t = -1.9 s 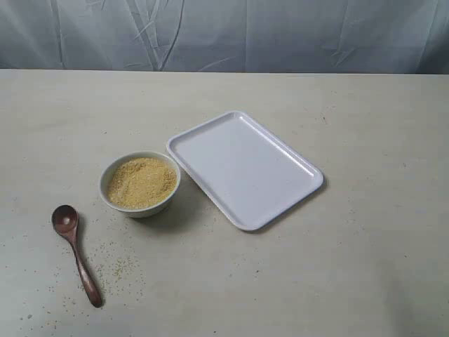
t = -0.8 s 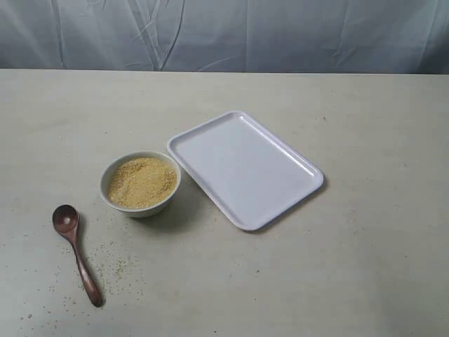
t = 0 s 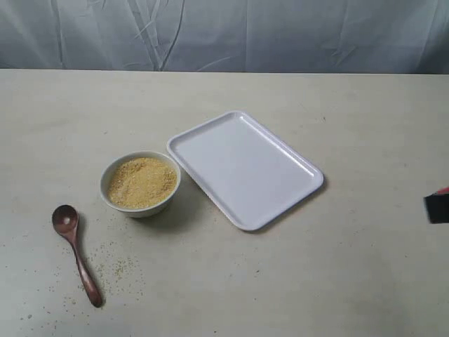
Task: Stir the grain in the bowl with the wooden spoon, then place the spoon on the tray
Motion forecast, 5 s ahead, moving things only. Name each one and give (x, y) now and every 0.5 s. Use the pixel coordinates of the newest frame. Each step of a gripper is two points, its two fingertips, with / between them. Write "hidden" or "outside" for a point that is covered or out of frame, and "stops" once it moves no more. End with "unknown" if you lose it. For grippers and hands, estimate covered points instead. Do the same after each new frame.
wooden spoon: (76, 251) (76, 251) (76, 251) (76, 251) (76, 251) (78, 250) (81, 226) (116, 182) (144, 191) (149, 193) (150, 193)
robot's right gripper: (430, 206)/(430, 206) (200, 258)/(200, 258) (79, 266)/(79, 266) (66, 264)/(66, 264) (68, 270)/(91, 254) (77, 272)/(98, 257) (84, 266)/(94, 259) (140, 186)/(149, 179) (162, 207)/(170, 200) (158, 205)/(166, 199) (150, 208)/(170, 193)

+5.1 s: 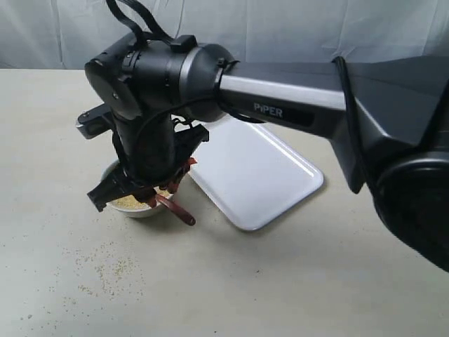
wooden spoon: (150, 193) (150, 193) (150, 193) (152, 189) (156, 184) (156, 183) (156, 183) stops
robot's right gripper: (150, 203)/(171, 188) (117, 210)/(146, 202) (124, 228)/(151, 229) (155, 207)/(179, 208) (166, 185)/(189, 188) (164, 183)/(188, 186) (189, 176)/(203, 193) (193, 190)/(205, 216) (180, 178)/(188, 203) (194, 161)/(202, 185) (195, 169)/(197, 174)

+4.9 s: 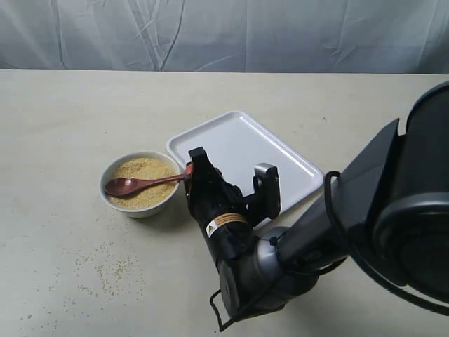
wooden spoon: (156, 182) (161, 168) (167, 126) (158, 141) (133, 147) (134, 143) (135, 140) (137, 154) (157, 148) (146, 142) (145, 135)
robot's right gripper: (194, 166)/(198, 177) (196, 151)/(198, 155) (179, 75)/(186, 77) (159, 121)/(166, 120) (129, 113)/(136, 112) (147, 116)/(154, 115) (129, 119)/(136, 118) (118, 134)/(125, 132) (152, 107)/(159, 105) (134, 128)/(141, 126) (120, 131)/(127, 129)

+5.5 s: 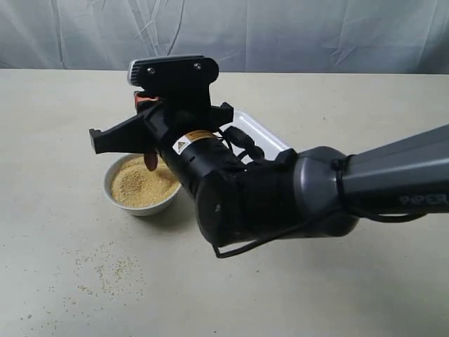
wooden spoon: (147, 126) (156, 110) (166, 94) (204, 103) (254, 143) (256, 159) stops
robot's right gripper: (140, 100)/(147, 98) (140, 127)/(147, 126) (134, 104)/(141, 102) (206, 48)/(213, 49) (235, 105)/(240, 104) (218, 138)/(222, 135) (213, 132)/(238, 121) (249, 128)/(250, 128) (375, 153)/(376, 153) (435, 165)/(436, 165) outside

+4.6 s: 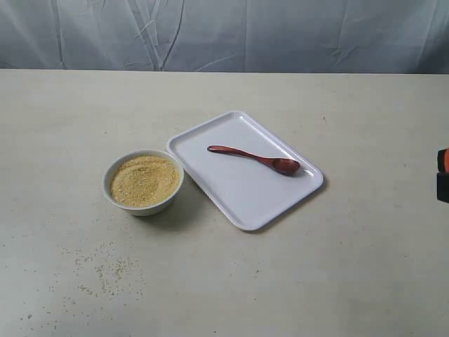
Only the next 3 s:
robot's right gripper: (443, 159)/(444, 159) outside outside outside outside stops

